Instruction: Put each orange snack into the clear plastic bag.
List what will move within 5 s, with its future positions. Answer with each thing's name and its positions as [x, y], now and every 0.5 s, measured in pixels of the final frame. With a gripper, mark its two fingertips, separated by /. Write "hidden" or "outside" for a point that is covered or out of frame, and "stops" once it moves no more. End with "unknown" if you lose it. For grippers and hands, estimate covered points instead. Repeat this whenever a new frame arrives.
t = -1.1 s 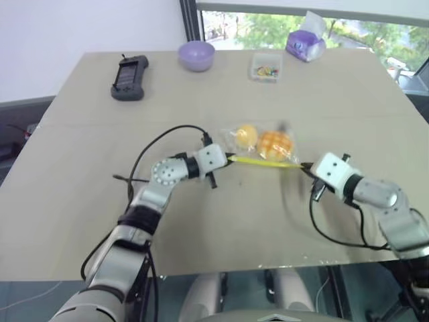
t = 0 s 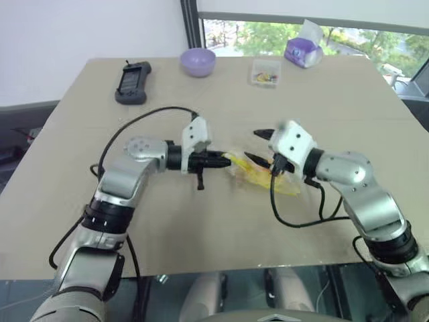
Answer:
clear plastic bag with yellow zipper: [263, 173] [262, 168] [262, 169] [261, 170] [265, 168] [265, 167] [265, 166] [263, 167] [263, 165] stops
small round orange bun: [245, 171] [244, 166] [245, 165] [245, 164] [243, 161] [241, 158] [239, 156] [240, 156] [240, 155] [245, 158] [244, 154]
large crosshatched orange bun: [269, 176] [268, 173] [267, 175] [267, 177] [266, 173] [264, 171] [263, 169] [267, 173] [267, 171] stops
left gripper: [229, 156]/[231, 162] [231, 149]/[233, 156] [233, 147]/[235, 155] [235, 146]/[237, 153] [237, 143]/[239, 152] [237, 143]/[239, 150] [236, 142]/[239, 147] [238, 140]/[241, 144] [237, 140]/[240, 144] [239, 138]/[242, 142] [240, 137]/[242, 141]
right gripper: [253, 132]/[244, 152] [248, 136]/[240, 153] [245, 143]/[240, 154] [243, 150]/[241, 156] [245, 146]/[243, 152] [247, 143]/[244, 150] [251, 134]/[245, 148] [245, 128]/[240, 143] [242, 134]/[240, 140] [243, 122]/[239, 144] [242, 129]/[241, 138]

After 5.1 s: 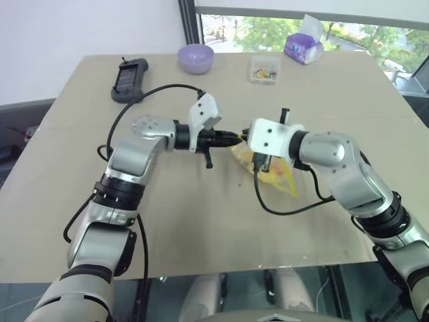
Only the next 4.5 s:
clear plastic bag with yellow zipper: [264, 163] [263, 163] [263, 148] [260, 135] [254, 135] [250, 132] [250, 127] [254, 141] [257, 154] [259, 160]
small round orange bun: [243, 153] [243, 152] [241, 144] [238, 137] [233, 137] [234, 136] [233, 132] [239, 137] [245, 142] [247, 144]
large crosshatched orange bun: [270, 168] [269, 168] [268, 150] [266, 133] [262, 132] [260, 130] [263, 128] [268, 139] [273, 150] [276, 154]
left gripper: [240, 137]/[242, 140] [240, 137]/[243, 140] [237, 134]/[240, 137] [233, 133]/[236, 137] [231, 139]/[233, 143] [228, 136]/[230, 140] [224, 119]/[227, 124] [205, 136]/[212, 149] [187, 152]/[197, 174] [174, 158]/[185, 184]
right gripper: [242, 131]/[241, 136] [243, 132]/[242, 137] [246, 133]/[245, 138] [251, 137]/[250, 141] [271, 138]/[270, 142] [286, 125]/[285, 130] [301, 115]/[297, 121] [314, 142]/[303, 157] [328, 168]/[309, 192] [346, 180]/[322, 205]

